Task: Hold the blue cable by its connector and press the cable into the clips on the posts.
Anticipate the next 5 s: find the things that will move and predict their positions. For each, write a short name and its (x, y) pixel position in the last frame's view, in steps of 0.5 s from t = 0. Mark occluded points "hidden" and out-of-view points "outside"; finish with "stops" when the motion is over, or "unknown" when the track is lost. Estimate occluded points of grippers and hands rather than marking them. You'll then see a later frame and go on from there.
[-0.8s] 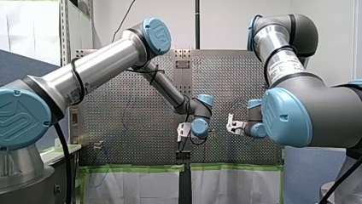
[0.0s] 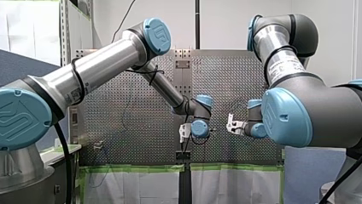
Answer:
blue cable: (228, 121) (228, 120) (228, 120) (227, 120) (223, 119) (219, 118) (214, 118) (210, 118) (208, 117) (205, 117) (202, 115)
robot's left gripper: (206, 132) (206, 132) (206, 132) (208, 124) (201, 110) (197, 100) (190, 94) (182, 91) (174, 87) (168, 107) (160, 118)
robot's right gripper: (235, 128) (235, 128) (235, 128) (235, 128) (235, 128) (235, 128) (235, 128) (235, 128) (238, 127) (239, 114) (241, 101)

